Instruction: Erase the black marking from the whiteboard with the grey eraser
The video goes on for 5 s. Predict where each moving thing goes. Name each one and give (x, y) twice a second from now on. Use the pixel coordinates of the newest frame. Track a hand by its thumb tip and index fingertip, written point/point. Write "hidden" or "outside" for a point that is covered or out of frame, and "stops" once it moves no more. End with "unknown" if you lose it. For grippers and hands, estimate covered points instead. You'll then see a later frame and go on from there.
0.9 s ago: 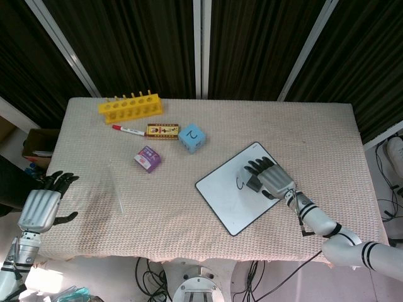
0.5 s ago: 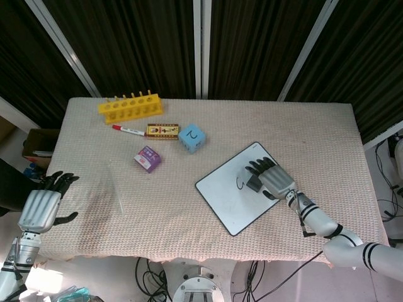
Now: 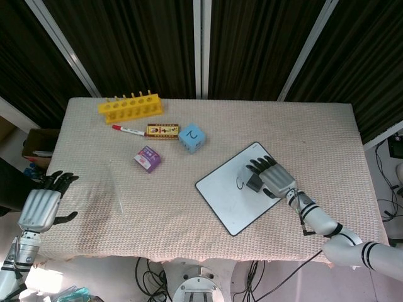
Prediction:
grey eraser: (261, 187) (261, 187) (258, 181) (259, 176) (259, 176) (259, 176) (259, 176) (256, 175) (248, 180) (249, 190) (244, 183)
right robot hand: (263, 189)/(246, 166) (259, 189)/(242, 166) (249, 186)/(232, 163) (258, 186)/(241, 160) (261, 186)/(247, 159) (259, 184)/(247, 160) (259, 183)/(249, 165) (256, 183)/(246, 164) (249, 188)/(238, 171) (250, 198)/(238, 182) (245, 191)/(233, 175)

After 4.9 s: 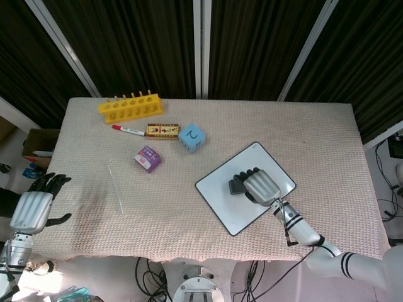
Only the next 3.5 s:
grey eraser: (245, 185) (243, 174) (242, 175) (249, 190) (275, 178) (299, 153) stops
left robot hand: (71, 215)/(71, 179) (69, 215)/(70, 179) (70, 216)/(71, 180) (74, 217)/(75, 181) (77, 217)/(79, 181) (78, 216)/(80, 180) (77, 216)/(79, 180) (73, 214)/(74, 178)
right robot hand: (246, 193)/(234, 177) (242, 182)/(231, 165) (241, 183)/(231, 166) (249, 198)/(237, 182) (276, 187)/(266, 168) (297, 161)/(293, 141) (294, 168)/(290, 136) (315, 189)/(313, 152)

